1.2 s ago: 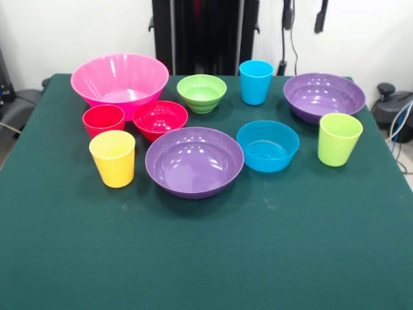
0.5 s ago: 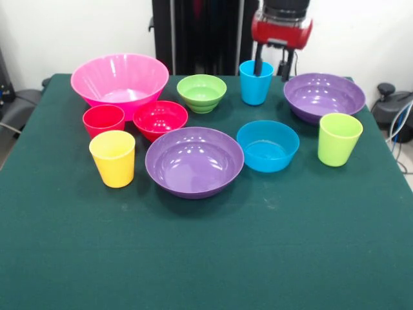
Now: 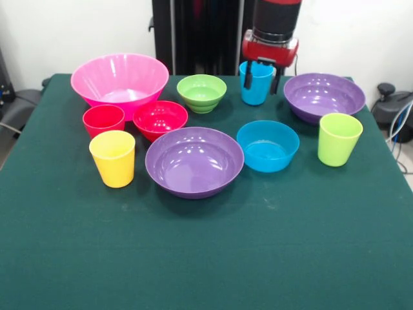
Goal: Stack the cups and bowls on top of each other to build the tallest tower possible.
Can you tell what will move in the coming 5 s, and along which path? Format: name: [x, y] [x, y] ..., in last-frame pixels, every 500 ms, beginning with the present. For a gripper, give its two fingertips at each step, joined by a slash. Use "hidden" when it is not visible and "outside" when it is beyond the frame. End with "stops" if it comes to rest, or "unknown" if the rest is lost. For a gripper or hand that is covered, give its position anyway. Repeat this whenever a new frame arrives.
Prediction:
small green bowl: [201, 93] [201, 93] [201, 93] [201, 93] [202, 92] [201, 92] [196, 95] [190, 96] stops
gripper: [271, 93]/[252, 89] [263, 96]/[244, 92] [261, 97]/[243, 93] [258, 96]/[240, 92] [249, 99]/[231, 95] [252, 103]/[234, 99] [254, 95]/[236, 92] [242, 86]/[225, 82] [232, 80]/[214, 75] [212, 86]/[193, 81] [199, 92]/[198, 92]

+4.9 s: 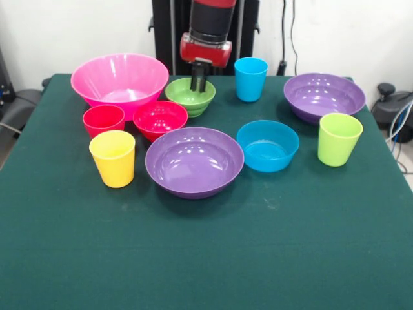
small green bowl: [190, 96] [193, 95] [197, 94] [199, 93] [199, 93] [199, 93] [199, 93] [199, 93] [199, 93] [202, 88] [197, 89]
gripper: [204, 92]/[195, 90] [200, 94]/[200, 94] [204, 97]/[198, 96] [210, 97]/[192, 94] [212, 93]/[193, 90] [225, 91]/[205, 89] [242, 94]/[222, 93] [245, 94]/[226, 92] [237, 91]/[219, 89] [226, 89]/[223, 88] [221, 90]/[221, 90]

